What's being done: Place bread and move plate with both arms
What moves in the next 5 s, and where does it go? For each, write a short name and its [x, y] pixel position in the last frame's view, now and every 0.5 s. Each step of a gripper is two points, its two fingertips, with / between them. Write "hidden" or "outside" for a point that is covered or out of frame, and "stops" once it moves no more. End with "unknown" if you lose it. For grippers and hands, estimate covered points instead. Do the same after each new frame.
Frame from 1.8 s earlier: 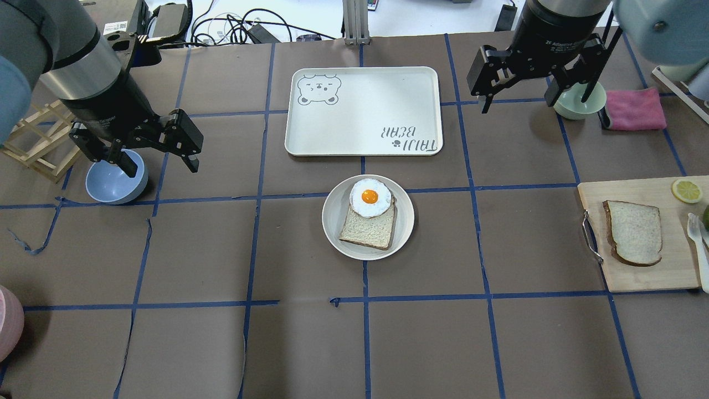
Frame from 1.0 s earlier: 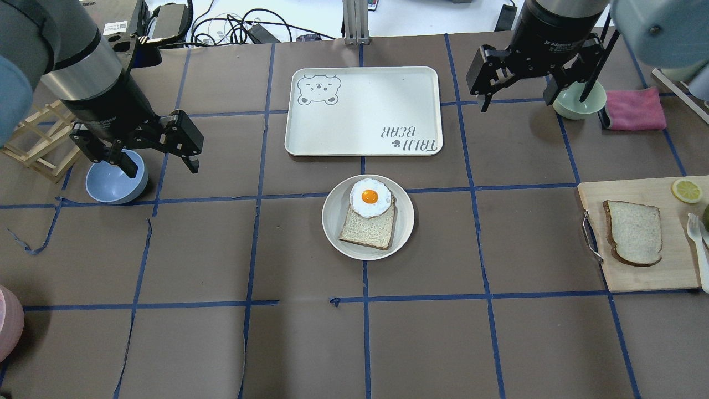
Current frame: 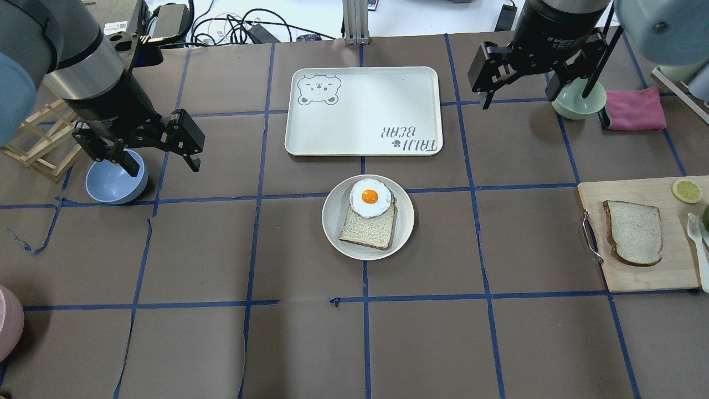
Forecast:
robot's right gripper: [486, 103]/[546, 97] [484, 95]/[546, 89] [483, 91]/[547, 86] [498, 99]/[563, 89] [490, 93]/[552, 86] [490, 100]/[550, 94] [555, 111]/[612, 108] [583, 146]/[635, 148] [594, 192]/[644, 199] [597, 214]/[643, 218] [604, 225]/[623, 226]

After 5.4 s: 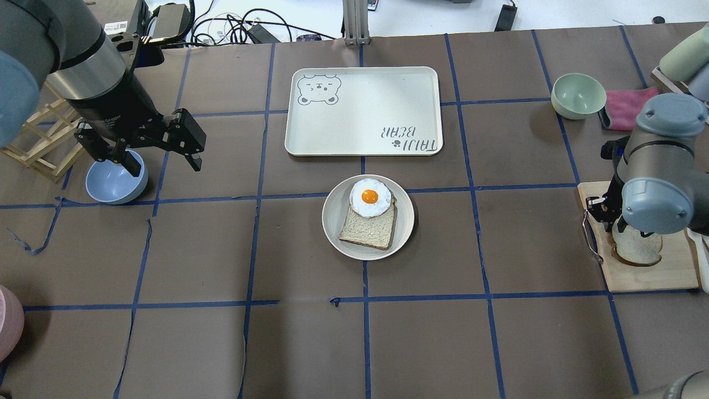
rounded bread slice with dark crust: [634, 233] [634, 233] [636, 233] [642, 225] [628, 196] [557, 174] [457, 174] [409, 186] [390, 197] [372, 207] [370, 208]
robot's right gripper: [607, 227]/[618, 227] [609, 227]/[615, 227] [612, 226]/[614, 226] [622, 215]/[624, 215] [623, 189]/[625, 188] [548, 146]/[550, 146] [434, 159]/[436, 159] [370, 172]/[371, 172] [358, 188]/[360, 188] [358, 194]/[359, 194] [348, 188]/[365, 193]

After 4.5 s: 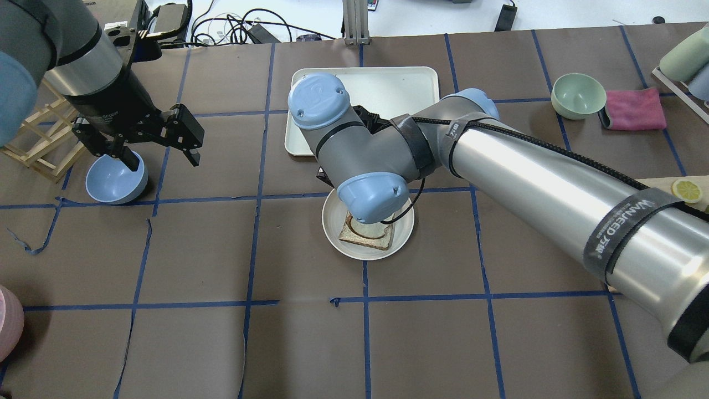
rounded bread slice with dark crust: [370, 208] [370, 208] [370, 207] [370, 207] [370, 207] [370, 207] [370, 207] [370, 207] [372, 205] [377, 193] [376, 167]
round white plate: [368, 217] [368, 217] [368, 217] [368, 217] [368, 217] [368, 217] [368, 217] [368, 217] [370, 215] [375, 203] [375, 178]
square bread slice: [369, 224] [369, 224] [369, 224] [369, 224] [369, 224] [369, 224] [369, 224] [369, 224] [371, 222] [376, 210] [377, 184]
robot's left gripper: [139, 167]/[195, 162] [139, 167]/[195, 162] [141, 168]/[197, 163] [148, 172]/[202, 166] [164, 172]/[215, 165] [239, 182]/[283, 177] [282, 198]/[318, 195] [305, 210]/[330, 209] [316, 212]/[331, 212] [329, 203]/[331, 203] [331, 181]/[332, 180]
robot's right gripper: [357, 194]/[359, 194] [346, 187]/[365, 192] [337, 156]/[381, 166] [406, 123]/[458, 129] [488, 97]/[545, 97] [510, 90]/[570, 88] [493, 95]/[554, 94] [486, 105]/[548, 100] [482, 119]/[543, 114] stops

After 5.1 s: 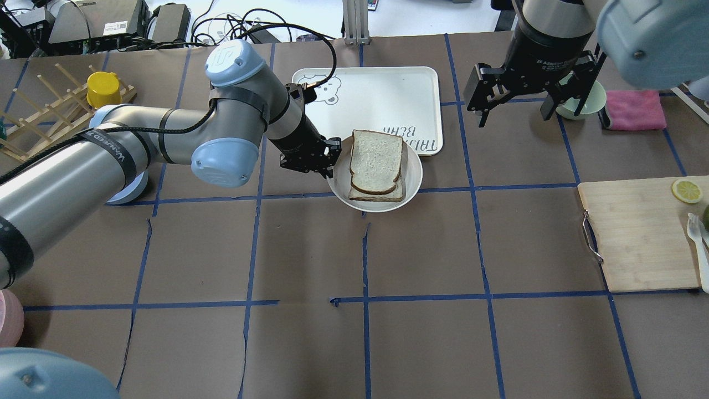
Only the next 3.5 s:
rounded bread slice with dark crust: [376, 161] [365, 121] [366, 106] [368, 98] stops
round white plate: [374, 172] [364, 131] [364, 115] [367, 104] stops
square bread slice: [377, 178] [365, 136] [366, 121] [368, 111] stops
robot's left gripper: [328, 175]/[329, 174] [316, 134]/[318, 133] [321, 110]/[322, 110] [325, 108]/[326, 107] [311, 105]/[333, 98] [268, 95]/[307, 86] [210, 102]/[260, 95] [179, 146]/[234, 138]

